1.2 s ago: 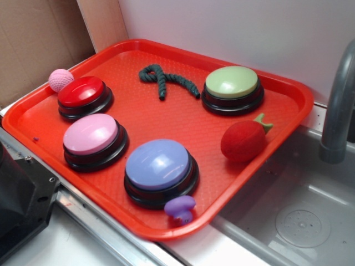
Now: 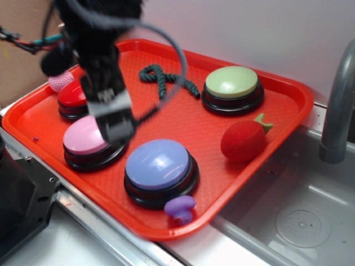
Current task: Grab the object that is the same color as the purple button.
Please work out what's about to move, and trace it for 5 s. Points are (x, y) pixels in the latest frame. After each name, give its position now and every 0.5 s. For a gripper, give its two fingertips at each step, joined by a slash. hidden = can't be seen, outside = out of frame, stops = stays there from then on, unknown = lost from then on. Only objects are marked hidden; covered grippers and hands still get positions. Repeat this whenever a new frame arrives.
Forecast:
small purple rubber duck: (180, 209) (180, 209) (180, 209) (180, 209) (180, 209) (173, 204) (165, 198) (173, 205) (178, 209) (179, 209) (184, 207)
purple button with black base: (161, 173) (161, 173) (161, 173) (161, 173) (161, 173) (158, 171) (154, 168) stops
robot's right gripper: (111, 91)/(122, 135) (157, 139)/(134, 183) (160, 139)/(137, 182) (161, 169)/(122, 211) (201, 200)/(155, 238) (222, 211)/(185, 241) (187, 206)/(160, 227) (178, 175)/(143, 206) (194, 191)/(150, 229) (204, 204)/(159, 240) (214, 212)/(178, 238)

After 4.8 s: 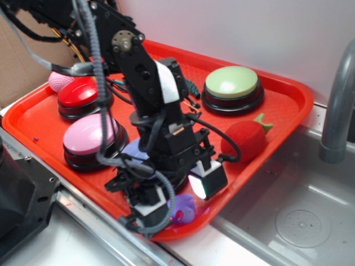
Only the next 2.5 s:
small purple rubber duck: (181, 209) (179, 192) (136, 130) (95, 84) (54, 38) (55, 9)
robot's right gripper: (214, 209)/(171, 241) (210, 212)/(178, 236) (153, 131)/(134, 159) (110, 74)/(107, 93) (59, 37)/(72, 44) (68, 3)/(86, 8)

